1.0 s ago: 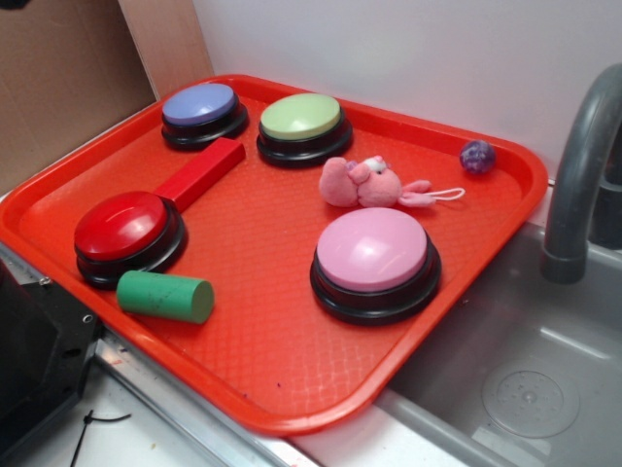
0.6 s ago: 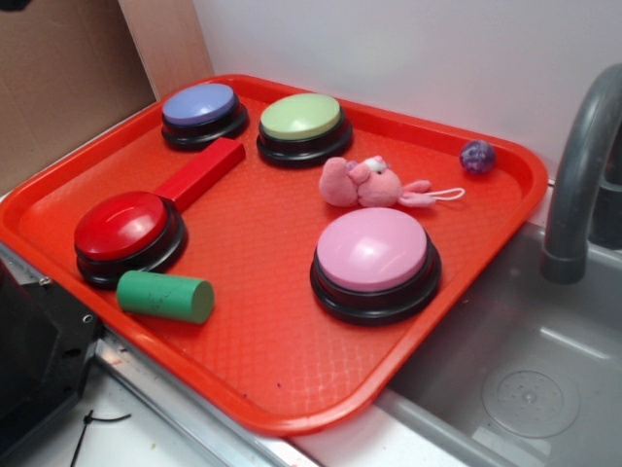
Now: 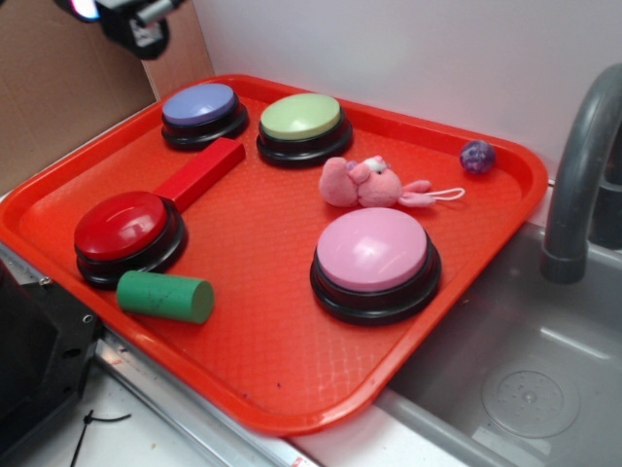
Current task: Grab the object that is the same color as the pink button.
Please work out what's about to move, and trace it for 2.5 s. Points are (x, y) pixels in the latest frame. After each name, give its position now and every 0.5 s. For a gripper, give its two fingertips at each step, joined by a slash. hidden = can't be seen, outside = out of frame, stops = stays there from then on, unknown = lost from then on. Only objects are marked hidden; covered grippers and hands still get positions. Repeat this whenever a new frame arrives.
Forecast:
pink plush bunny: (369, 185) (369, 185) (369, 185) (368, 179) (350, 171) (332, 163)
robot's right gripper: (106, 25)/(156, 52) (255, 81)/(302, 117) (328, 132)/(365, 170) (353, 163)/(387, 202) (364, 176)/(393, 209) (312, 137)/(338, 158)

